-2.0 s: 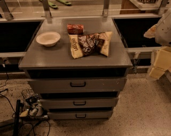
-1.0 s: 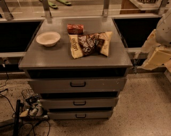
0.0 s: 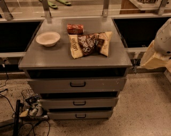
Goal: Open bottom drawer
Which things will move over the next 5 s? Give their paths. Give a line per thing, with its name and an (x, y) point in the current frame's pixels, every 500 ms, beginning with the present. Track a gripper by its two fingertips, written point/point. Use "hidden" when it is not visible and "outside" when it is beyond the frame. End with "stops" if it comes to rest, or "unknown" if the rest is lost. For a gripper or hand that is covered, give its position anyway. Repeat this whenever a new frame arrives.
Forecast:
robot gripper with yellow fingers: (141, 66)/(141, 62) (134, 81)/(136, 77) (127, 97)/(128, 92) (121, 107)/(122, 101) (118, 115)/(119, 108) (116, 121)/(117, 114) (113, 129)/(114, 121) (106, 135)/(107, 128) (102, 135)/(104, 130) (101, 135)/(103, 130) (96, 135)/(98, 129)

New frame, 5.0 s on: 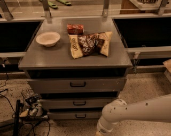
robot gripper with yellow fingers: (96, 135)/(98, 129) (94, 132)/(96, 126) (94, 132)/(96, 126) (92, 132)/(94, 126) (88, 131)/(90, 124) (89, 131)/(91, 124) (88, 131)/(90, 124) (86, 133)/(90, 123) (84, 135)/(90, 121) (83, 135)/(89, 120) (83, 135)/(90, 120)

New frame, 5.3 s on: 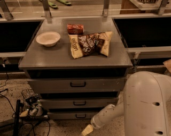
robot gripper with yellow fingers: (83, 135)/(90, 120) (80, 135)/(87, 120) (77, 135)/(85, 120) (76, 135)/(83, 120) (75, 135)/(83, 120) (74, 135)/(82, 120) (73, 132)/(81, 118) (72, 129)/(80, 117) (73, 128)/(81, 116) (74, 127)/(81, 116) (74, 126)/(81, 115)

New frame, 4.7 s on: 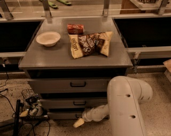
grey drawer with black handle: (80, 114) (80, 114) (80, 114) (80, 114) (80, 114) (80, 115) (80, 116) (80, 116) (80, 118) (80, 119) (80, 120)
robot gripper with yellow fingers: (74, 126)/(81, 115) (74, 126)/(81, 115) (74, 127)/(81, 116) (73, 127)/(80, 116) (73, 127)/(80, 116) (73, 128)/(80, 116) (73, 130)/(81, 118) (74, 131)/(81, 119) (74, 134)/(81, 122) (74, 135)/(81, 123) (74, 135)/(81, 125)

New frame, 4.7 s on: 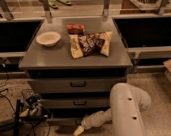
grey drawer with black handle: (80, 119) (80, 120) (80, 122) (80, 123) (80, 123) (80, 124) (80, 125) (80, 126) (80, 127) stops
robot gripper with yellow fingers: (74, 135)/(81, 123) (74, 135)/(81, 126) (75, 135)/(82, 131) (75, 135)/(82, 132) (76, 135)/(83, 134) (78, 135)/(84, 135) (79, 135)/(85, 135) (79, 135)/(85, 135) outside outside outside

